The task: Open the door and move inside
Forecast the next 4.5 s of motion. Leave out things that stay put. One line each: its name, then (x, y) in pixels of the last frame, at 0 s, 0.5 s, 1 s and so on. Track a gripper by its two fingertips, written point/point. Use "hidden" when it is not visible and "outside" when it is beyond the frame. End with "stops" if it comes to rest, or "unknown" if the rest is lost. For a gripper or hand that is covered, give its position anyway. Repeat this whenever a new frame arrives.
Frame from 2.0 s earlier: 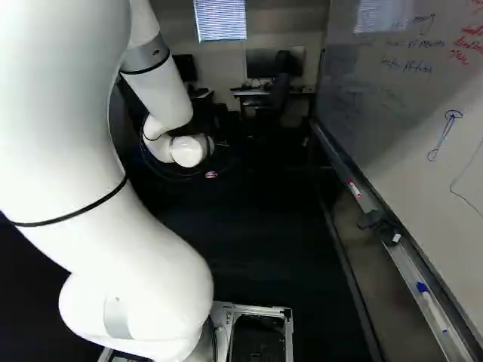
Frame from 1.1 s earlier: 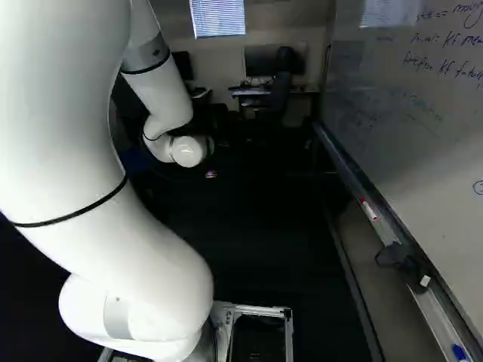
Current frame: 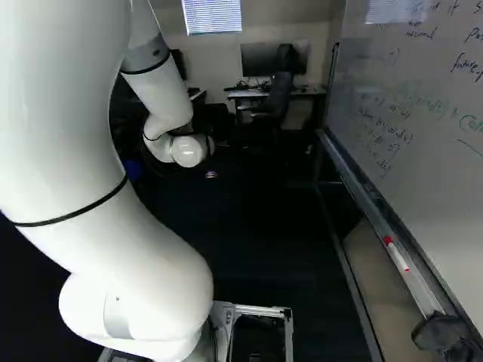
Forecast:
black robot gripper: (235, 134)/(236, 146) (235, 134)/(236, 146) (235, 134)/(236, 146) (235, 134)/(236, 146) (236, 134)/(236, 146) (237, 134)/(237, 147) (239, 139)/(239, 152) (243, 149)/(242, 164) (247, 161)/(244, 180) (249, 168)/(246, 189)

